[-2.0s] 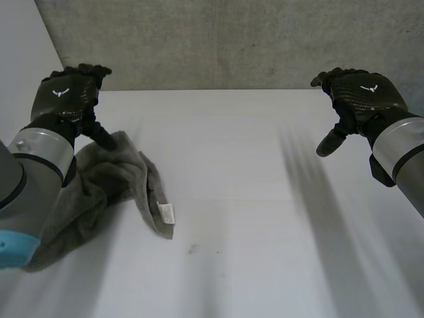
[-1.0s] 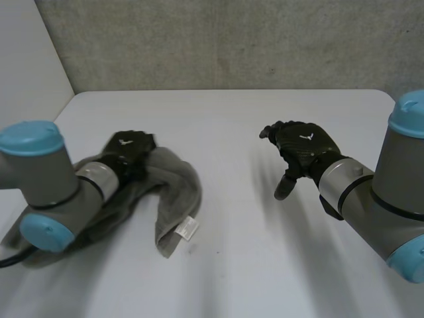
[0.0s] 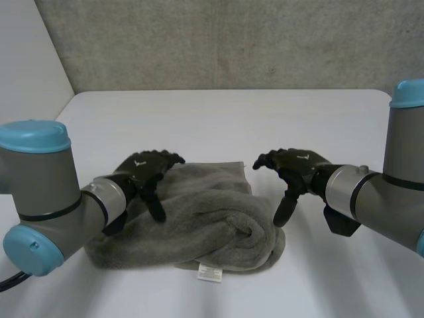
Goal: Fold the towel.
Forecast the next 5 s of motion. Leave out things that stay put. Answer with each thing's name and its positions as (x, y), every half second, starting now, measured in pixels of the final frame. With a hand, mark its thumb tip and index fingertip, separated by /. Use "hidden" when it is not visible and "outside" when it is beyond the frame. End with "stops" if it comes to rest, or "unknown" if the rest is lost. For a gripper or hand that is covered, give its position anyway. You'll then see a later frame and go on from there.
gray towel: (190, 221) (190, 221) (187, 220) (200, 148) (211, 194) (216, 201) (222, 207) (223, 209) (219, 203) (198, 184) (180, 168)
left robot hand: (161, 220)/(184, 161) (218, 227)/(242, 187) (213, 216)/(227, 199) (156, 137)/(164, 120) (195, 247)/(209, 229) (210, 233)/(232, 210) (226, 219)/(255, 190) (227, 222)/(256, 195) (200, 197)/(223, 175) (141, 139)/(154, 116) (114, 121)/(125, 92)
right robot hand: (278, 223)/(254, 167) (309, 242)/(289, 187) (272, 244)/(262, 212) (298, 107)/(292, 84) (290, 171)/(279, 149) (310, 196)/(295, 158) (329, 222)/(312, 167) (335, 229)/(317, 172) (325, 236)/(303, 176) (278, 238)/(256, 177) (237, 215)/(222, 161)

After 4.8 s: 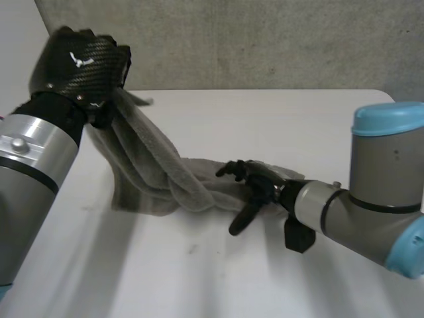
gray towel: (176, 167) (187, 170) (197, 173) (204, 173) (198, 162) (192, 152) (187, 143) (186, 145) (185, 147) (206, 172) (205, 182)
left robot hand: (110, 119)/(122, 88) (120, 123)/(131, 98) (129, 126)/(139, 108) (136, 127)/(146, 112) (133, 117)/(143, 96) (129, 107)/(141, 79) (125, 96)/(137, 63) (120, 82)/(132, 47) (115, 67)/(127, 32) (126, 90)/(137, 64) (134, 118)/(143, 94)
right robot hand: (233, 232)/(217, 174) (243, 189)/(229, 142) (254, 146)/(240, 110) (262, 119)/(249, 91) (262, 152)/(251, 119) (262, 186)/(253, 148) (267, 207)/(259, 167) (291, 178)/(280, 150) (316, 150)/(300, 133) (316, 160)/(301, 134) (309, 207)/(291, 171)

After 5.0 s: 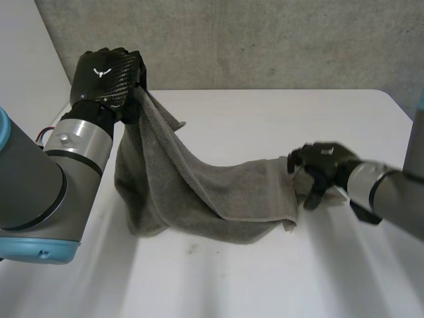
gray towel: (205, 182) (204, 182) (227, 176) (232, 189) (224, 183) (216, 176) (210, 172) (210, 177) (207, 178) (203, 180) (203, 180)
left robot hand: (134, 118)/(143, 94) (134, 120)/(143, 96) (107, 108)/(117, 83) (103, 157)/(116, 136) (108, 184)/(121, 155) (113, 211)/(125, 173) (118, 222)/(130, 177) (128, 201)/(140, 155) (117, 217)/(133, 174) (75, 211)/(89, 164) (90, 246)/(109, 202)
right robot hand: (309, 207)/(291, 171) (299, 212)/(285, 186) (352, 117)/(337, 99) (356, 147)/(335, 136) (350, 172)/(331, 157) (343, 196)/(327, 178) (338, 218)/(323, 197) (336, 225)/(320, 202) stops

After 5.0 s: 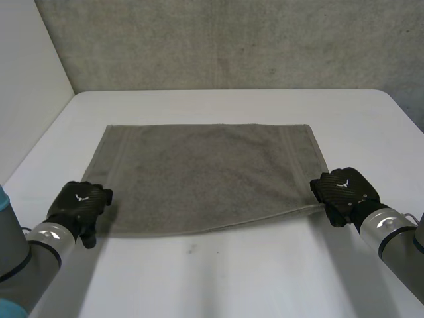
gray towel: (203, 180) (204, 176) (205, 174) (209, 200) (215, 196) (217, 186) (215, 182) (215, 182) (221, 185) (228, 189) (236, 192)
left robot hand: (90, 246)/(109, 202) (92, 229)/(105, 203) (89, 221)/(101, 202) (71, 251)/(85, 231) (87, 217)/(99, 199) (106, 179)/(117, 159) (112, 174)/(123, 138) (107, 186)/(118, 126) (108, 191)/(117, 127) (110, 195)/(117, 131) (112, 198)/(117, 134)
right robot hand: (337, 223)/(321, 201) (337, 225)/(321, 202) (338, 222)/(322, 199) (363, 249)/(341, 226) (346, 206)/(326, 185) (326, 167)/(306, 143) (326, 174)/(304, 138) (344, 202)/(322, 152) (307, 209)/(286, 163) (258, 211)/(236, 174) (208, 212)/(187, 184)

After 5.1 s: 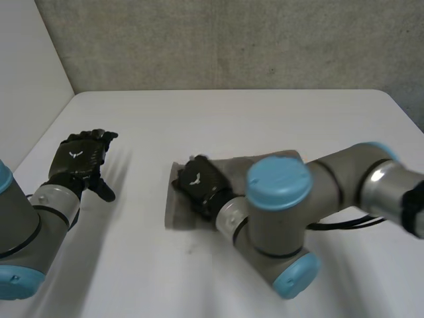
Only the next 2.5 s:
gray towel: (237, 193) (237, 193) (237, 193) (236, 194) (225, 198) (215, 201)
left robot hand: (112, 199)/(117, 135) (114, 201)/(119, 138) (116, 205)/(122, 141) (118, 204)/(125, 140) (123, 191)/(129, 124) (133, 165)/(137, 95)
right robot hand: (198, 213)/(177, 186) (247, 212)/(222, 180) (298, 217)/(274, 186) (302, 215)/(283, 189) (247, 184)/(225, 156) (202, 205)/(180, 175)

